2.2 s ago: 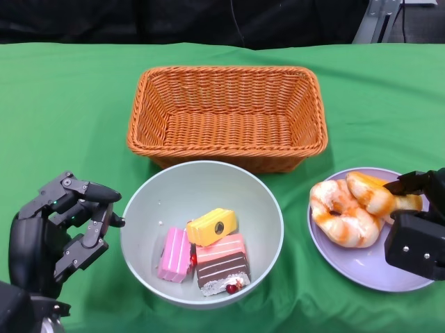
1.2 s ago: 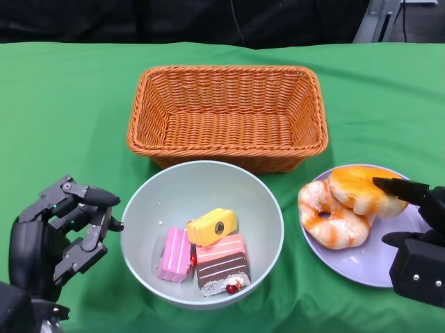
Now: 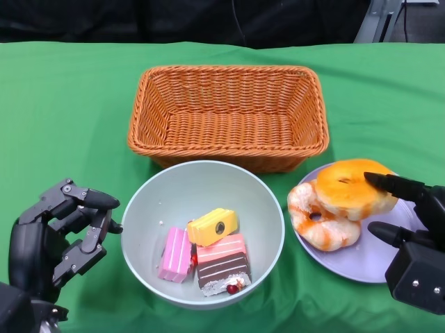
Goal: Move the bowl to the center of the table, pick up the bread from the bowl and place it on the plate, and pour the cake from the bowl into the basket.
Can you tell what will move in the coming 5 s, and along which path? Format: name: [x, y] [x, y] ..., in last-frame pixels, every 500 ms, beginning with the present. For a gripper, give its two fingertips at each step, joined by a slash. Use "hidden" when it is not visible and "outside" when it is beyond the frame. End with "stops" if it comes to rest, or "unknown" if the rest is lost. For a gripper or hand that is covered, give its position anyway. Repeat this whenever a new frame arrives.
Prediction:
golden ring bread: [357, 189] [357, 188] [363, 186] [377, 181] [381, 189] [385, 195] stops
left gripper: [121, 229]/[118, 203] [118, 229]/[115, 203] [116, 229]/[114, 203] [116, 229]/[113, 203] [116, 230]/[113, 205] [115, 231]/[112, 206] [119, 238]/[120, 205] [128, 257]/[142, 203] [138, 275]/[163, 200] [142, 275]/[172, 227] [136, 282]/[170, 242]
right gripper: [369, 226]/[365, 175] [367, 224]/[366, 172] [368, 216]/[371, 164] [371, 202]/[375, 150] [367, 192]/[369, 136] [356, 180]/[360, 127] [336, 174]/[353, 133] [342, 183]/[359, 139] [348, 191]/[364, 146] [345, 193]/[361, 147] [343, 194]/[359, 149]

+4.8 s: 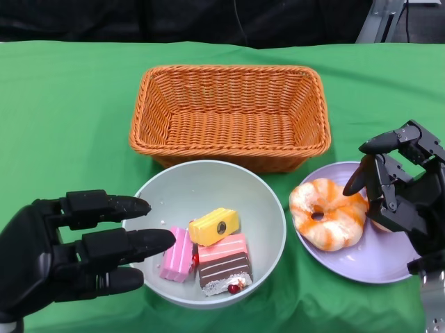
pale blue bowl: [203, 234] [203, 234] [203, 234] [203, 234] [203, 234] [203, 234] [203, 234] [203, 234] [203, 234] [205, 233] [208, 225]
yellow cake: [213, 227] [213, 227] [213, 227] [213, 227] [213, 227] [213, 227] [213, 227] [213, 227] [213, 227] [216, 225] [219, 219]
pink striped cake: [177, 255] [177, 255] [177, 255] [177, 255] [177, 255] [177, 255] [177, 255] [178, 255] [179, 255] [181, 250] [184, 242]
chocolate and pink layered cake: [224, 265] [224, 265] [224, 265] [224, 265] [224, 265] [224, 265] [224, 265] [224, 265] [224, 265] [225, 264] [228, 256]
left gripper: [142, 278]/[174, 238] [127, 288]/[165, 248] [128, 293]/[170, 253] [122, 302]/[170, 264] [120, 308]/[171, 274] [123, 312]/[175, 279] [126, 316]/[178, 284] [136, 319]/[186, 286] [146, 321]/[194, 289] [152, 312]/[196, 282] [164, 297]/[195, 279]
right gripper: [343, 194]/[359, 148] [341, 194]/[357, 150] [339, 196]/[356, 151] [337, 198]/[353, 152] [333, 199]/[349, 154] [329, 200]/[346, 156] [325, 200]/[342, 158] [324, 200]/[341, 158] [323, 200]/[339, 159] stops

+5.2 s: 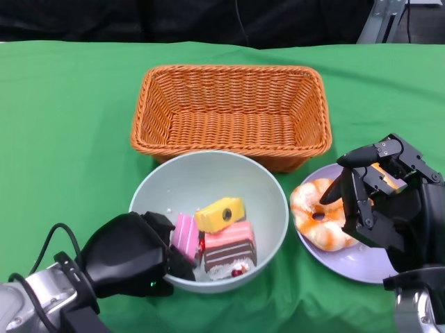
pale blue bowl: [209, 221] [207, 209] [198, 229] [201, 224] [204, 218] [218, 171] [236, 112] [236, 114] [235, 113] [236, 117] [238, 103]
yellow cake: [220, 214] [217, 203] [213, 221] [215, 216] [218, 211] [225, 164] [234, 105] [234, 106] [233, 105] [233, 109] [233, 96]
pink striped cake: [185, 239] [182, 228] [175, 248] [176, 241] [176, 234] [190, 188] [207, 132] [207, 133] [207, 133] [207, 135] [207, 123]
chocolate and pink layered cake: [229, 251] [228, 238] [222, 260] [224, 257] [226, 254] [239, 200] [256, 135] [257, 136] [255, 135] [255, 139] [256, 126]
left gripper: [171, 290]/[193, 279] [172, 277]/[191, 261] [159, 304]/[177, 291] [159, 298]/[179, 287] [159, 291]/[182, 283] [178, 240]/[197, 219] [203, 178]/[216, 139] [202, 179]/[215, 141] [202, 179]/[214, 140] [202, 181]/[216, 142] [204, 169]/[219, 130]
right gripper: [321, 202]/[337, 161] [321, 202]/[338, 161] [324, 203]/[341, 162] [323, 204]/[339, 163] [321, 205]/[337, 164] [304, 228]/[313, 187] [283, 256]/[284, 217] [281, 258]/[282, 219] [281, 257]/[282, 219] [280, 259]/[281, 221] [281, 261]/[281, 222]

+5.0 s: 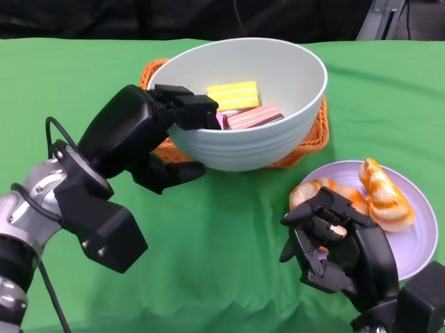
pale blue bowl: [238, 103] [256, 66] [261, 68] [271, 44] [281, 39] [282, 38] [275, 37] [270, 28] [262, 24] [254, 22] [261, 19]
yellow cake: [233, 96] [249, 62] [254, 66] [257, 49] hidden hidden hidden [255, 118] [238, 112] stops
pink striped cake: [207, 123] [220, 91] hidden hidden hidden hidden hidden [268, 124] stops
chocolate and pink layered cake: [256, 126] [274, 86] [280, 86] hidden hidden hidden hidden [293, 118] [292, 113] stops
left gripper: [204, 169]/[219, 130] [227, 135]/[238, 87] [236, 130]/[244, 78] [254, 104]/[250, 45] [259, 86]/[243, 21] [249, 68]/[228, 10] [236, 51]/[214, 7] [227, 32]/[204, 3] [220, 20]/[196, 2] [212, 10]/[189, 3] [231, 28]/[206, 3]
right gripper: [281, 261]/[281, 222] [278, 265]/[277, 227] [278, 266]/[277, 229] [277, 268]/[275, 230] [274, 266]/[272, 229] [272, 266]/[271, 229] [272, 271]/[270, 234] [271, 276]/[270, 239] stops

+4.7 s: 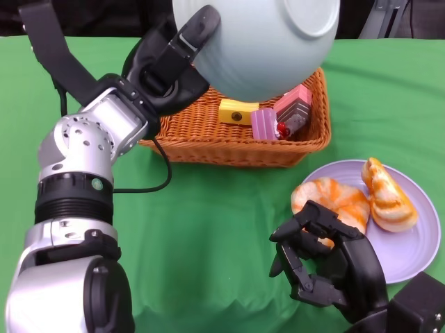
pale blue bowl: [256, 22] [264, 16] [265, 23] [249, 39] [214, 70] [184, 108] [166, 162] [153, 214] [143, 237] [135, 228] [126, 223]
left gripper: [215, 10]/[191, 3] [242, 40]/[216, 2] [244, 74]/[231, 17] [223, 103]/[223, 51] [186, 146]/[196, 115] [157, 194]/[171, 176] [139, 247]/[155, 234] [123, 294]/[141, 285] [112, 311]/[131, 298] [109, 302]/[126, 292] [115, 302]/[133, 294]
right gripper: [270, 275]/[270, 239] [271, 275]/[271, 239] [272, 274]/[272, 237] [273, 271]/[273, 234] [277, 267]/[275, 229] [281, 264]/[280, 226] [283, 263]/[282, 224] [284, 261]/[282, 223] [284, 264]/[283, 225] [286, 264]/[286, 226] [286, 265]/[289, 228]

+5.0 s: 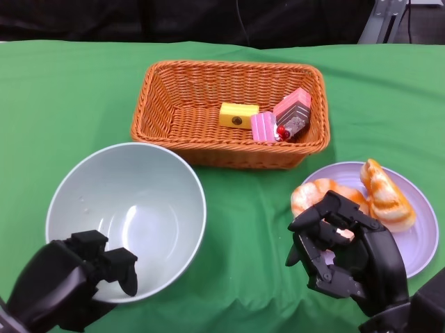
pale blue bowl: [126, 223] [129, 218] [131, 214] [136, 207] [140, 201] stops
left gripper: [115, 302]/[133, 294] [124, 300]/[147, 285] [133, 298]/[162, 276] [138, 311]/[166, 249] [144, 323]/[170, 222] [159, 280]/[174, 205] [174, 237]/[178, 188] [188, 239]/[186, 223] [197, 250]/[202, 233] [197, 251]/[201, 235] [196, 253]/[201, 237]
right gripper: [286, 265]/[289, 228] [288, 265]/[290, 228] [289, 264]/[291, 228] [289, 266]/[291, 229] [289, 267]/[290, 231] [288, 269]/[289, 233] [287, 271]/[287, 234] [274, 257]/[269, 228] [270, 258]/[264, 232] stops

